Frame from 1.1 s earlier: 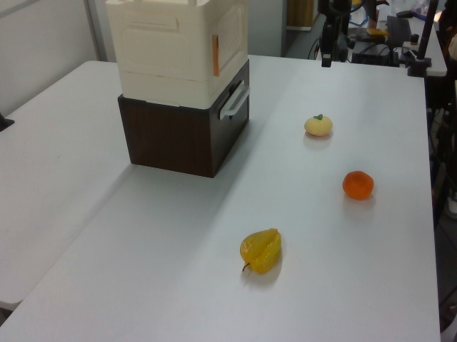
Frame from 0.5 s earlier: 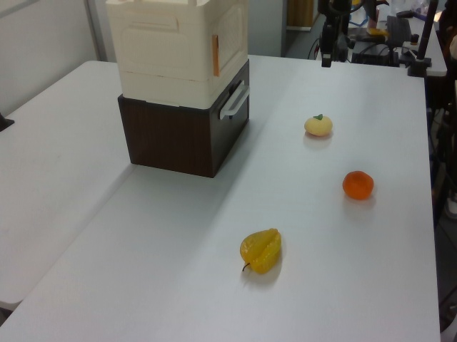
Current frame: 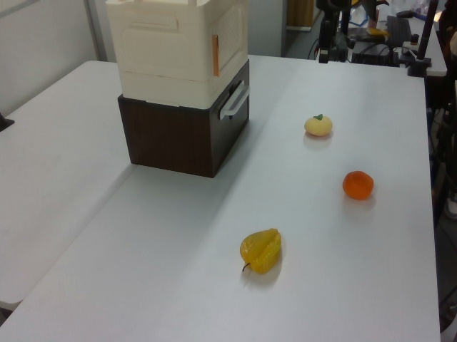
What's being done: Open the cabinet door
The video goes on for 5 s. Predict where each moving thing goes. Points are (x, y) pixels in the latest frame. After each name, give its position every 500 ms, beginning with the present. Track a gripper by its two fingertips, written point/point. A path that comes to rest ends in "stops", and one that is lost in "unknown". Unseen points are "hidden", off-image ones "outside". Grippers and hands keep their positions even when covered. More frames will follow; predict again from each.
cream cabinet door with orange handle: (230, 39) (230, 39) (230, 39) (230, 39) (230, 39) (230, 39) (230, 39) (230, 39) (232, 39) (236, 40) (243, 41)
gripper: (329, 49)/(324, 63) (296, 42)/(287, 55) (259, 42)/(244, 53) (237, 49)/(223, 61) (228, 54)/(220, 62) (223, 55)/(216, 61) (219, 55)/(215, 60) (219, 55)/(216, 58) (223, 56)/(220, 58) (235, 57)/(233, 60) (262, 37)/(252, 49)

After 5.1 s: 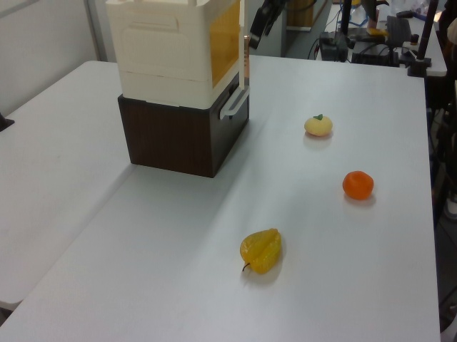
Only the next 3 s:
cream cabinet door with orange handle: (244, 41) (248, 41) (252, 41) (262, 40) (279, 36) (287, 32) (289, 28)
gripper: (265, 33)/(253, 45) (257, 4)/(243, 17) (238, 14)/(223, 27) (264, 23)/(250, 38) (300, 22)/(291, 39) (311, 46)/(303, 61) (328, 63)/(320, 79)

